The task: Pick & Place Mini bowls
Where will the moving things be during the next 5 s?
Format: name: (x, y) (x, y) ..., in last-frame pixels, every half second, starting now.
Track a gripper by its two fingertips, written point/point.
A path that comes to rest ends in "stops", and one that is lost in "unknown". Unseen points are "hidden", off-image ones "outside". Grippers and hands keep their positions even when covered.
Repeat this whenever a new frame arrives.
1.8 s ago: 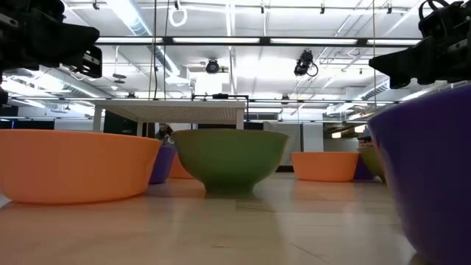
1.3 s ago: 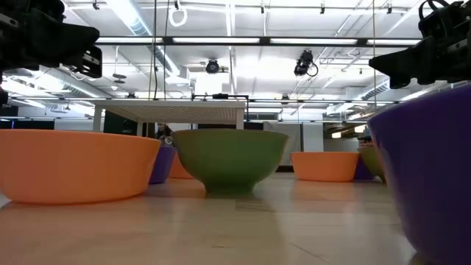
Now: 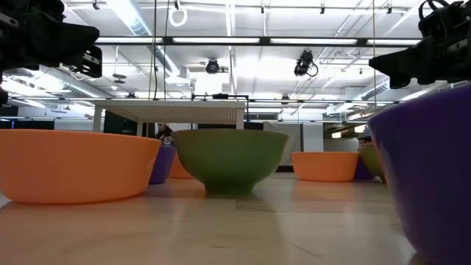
green bowl: (230, 161) (230, 161) (230, 161) (230, 161) (229, 161) (235, 143) (251, 66) (234, 63) (218, 90) (218, 99) (219, 101)
robot's left gripper: (97, 35)/(95, 34) outside (172, 11)/(171, 10) (229, 51)/(228, 47) (235, 138)/(234, 135) (238, 151)/(238, 151) (270, 25)/(270, 25) (241, 67)/(241, 67) (234, 81)/(234, 81) (231, 96)/(232, 97) (230, 98)/(235, 98)
robot's right gripper: (372, 63)/(369, 64) (372, 54)/(369, 57) (369, 54)/(367, 56) (369, 49)/(367, 51) (369, 49)/(367, 51) (369, 49)/(367, 51) (369, 50)/(367, 52) (369, 50)/(367, 52) stops

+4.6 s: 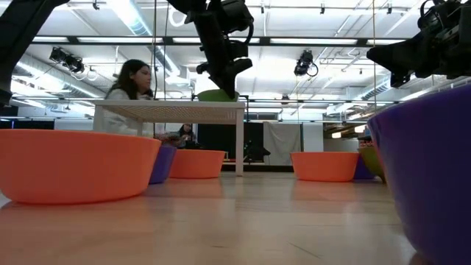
purple bowl: (138, 164) (138, 164) (138, 164) (138, 164) (138, 164) (138, 164) (146, 156) (140, 46) (163, 57) (161, 77) (156, 93)
orange bowl: (71, 166) (71, 166) (71, 166) (71, 166) (71, 166) (71, 166) (71, 166) (53, 167) stops
robot's left gripper: (232, 97)/(233, 97) (228, 97)/(234, 97) (196, 44)/(202, 39) (173, 54)/(185, 49) (166, 125)/(189, 115) (157, 162)/(172, 160) (158, 147)/(159, 147) (161, 32)/(161, 32) (174, 53)/(174, 53) (176, 72)/(176, 72) (171, 97)/(171, 97)

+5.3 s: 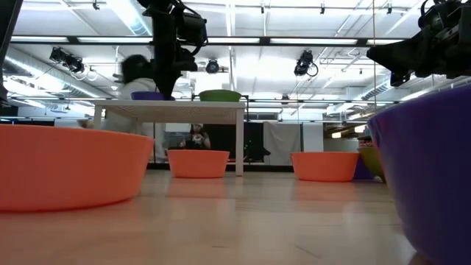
orange bowl: (53, 167) (53, 167) (53, 167) (53, 167) (53, 167) (69, 152) (120, 102) (178, 47) (178, 68) (174, 87) (175, 90)
robot's left gripper: (166, 101)/(167, 101) (164, 95)/(171, 96) (169, 47)/(177, 40) (146, 60)/(136, 43) (99, 110)/(23, 86) (76, 171)/(32, 170) (102, 43)/(101, 43) (191, 39)/(191, 39) (187, 66)/(187, 66) (185, 81)/(185, 81) (185, 89)/(186, 89)

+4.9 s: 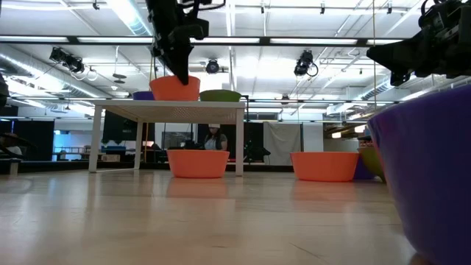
green bowl: (391, 165) (391, 165) (391, 165) (391, 165) (391, 165) (388, 165) (380, 143) (321, 72) (237, 33) (222, 73) (222, 79)
orange bowl: (325, 166) (325, 166) (325, 166) (325, 166) (325, 166) (322, 166) (307, 166) (290, 166) stops
purple bowl: (353, 166) (353, 166) (353, 166) (353, 166) (353, 166) (353, 166) (349, 166) (342, 166) stops
robot's left gripper: (185, 84)/(185, 84) (182, 91)/(187, 91) (179, 53)/(186, 48) (206, 31)/(215, 27) (216, 58)/(224, 51) (216, 67)/(224, 59) (216, 66)/(224, 59) (215, 66)/(223, 56) (203, 51)/(209, 41) (199, 50)/(204, 40) (199, 50)/(204, 40)
robot's right gripper: (369, 53)/(367, 55) (369, 53)/(367, 55) (369, 56)/(367, 58) (370, 73)/(367, 75) (376, 108)/(370, 114) (404, 158)/(398, 158) (405, 150)/(404, 150) (314, 29)/(314, 29) (228, 32)/(228, 32) (229, 74)/(229, 74) (228, 75)/(227, 75)

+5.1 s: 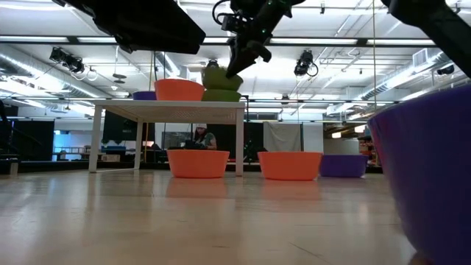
green bowl: (222, 80) (222, 91) (221, 93) stops
robot's right gripper: (228, 76)/(227, 76) (227, 85)/(226, 85) (227, 86)/(225, 84) (220, 71)/(219, 70) (216, 82)/(216, 82) (221, 61)/(221, 61) (225, 74)/(225, 74) (229, 89)/(229, 89) (231, 92)/(231, 92) (237, 64)/(237, 64) (320, 34)/(320, 34)

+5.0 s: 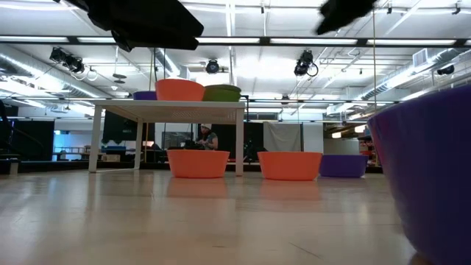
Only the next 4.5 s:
orange bowl: (198, 163) (198, 163) (198, 163) (198, 161) (197, 134) (189, 38) (181, 45) (183, 61) (183, 77) (181, 81)
robot's left gripper: (198, 45)/(202, 32) (212, 67)/(215, 59) (208, 138)/(212, 141) (202, 158)/(204, 161) (219, 130)/(219, 130) (193, 15)/(193, 15) (193, 41)/(193, 41) (197, 56)/(197, 55) (196, 76)/(197, 76) (196, 76)/(198, 75)
robot's right gripper: (320, 34)/(320, 34) (464, 56)/(464, 56) (403, 28)/(403, 28) (404, 30)/(402, 30) (401, 31)/(400, 32) (401, 33)/(400, 34) (402, 34)/(400, 34) (404, 35)/(402, 35) stops

